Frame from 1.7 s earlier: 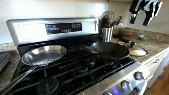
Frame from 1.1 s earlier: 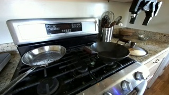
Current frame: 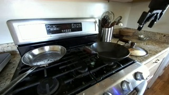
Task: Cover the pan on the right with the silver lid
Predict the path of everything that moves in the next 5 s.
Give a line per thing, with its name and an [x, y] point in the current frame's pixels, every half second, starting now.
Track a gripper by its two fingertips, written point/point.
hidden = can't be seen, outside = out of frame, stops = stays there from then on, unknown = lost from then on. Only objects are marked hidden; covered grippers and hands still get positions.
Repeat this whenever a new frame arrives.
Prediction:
gripper: [148, 27]/[139, 30] [155, 26]/[147, 28] [155, 26]/[147, 29] [156, 31]/[149, 34] [152, 34]/[146, 37] [148, 35]/[143, 38] [146, 39]/[141, 42] [141, 40]/[136, 44] [137, 43]/[132, 47] [134, 43]/[130, 46] [133, 44]/[131, 45]

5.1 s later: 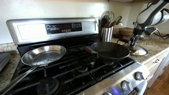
silver lid with dark knob: [134, 50] [135, 46] [135, 38] [132, 31] [127, 27] [119, 32] [112, 37] [112, 43] [112, 46] [112, 48] [111, 49]
gripper: [133, 44]/[131, 45] [134, 43]/[132, 44] [136, 33]/[134, 34] [136, 22]/[134, 24] [128, 20]/[126, 22] [118, 24]/[116, 26] [112, 29]/[111, 31] [111, 35]/[110, 37] [112, 38]/[112, 41] [110, 40]/[110, 42] [108, 41]/[109, 44]

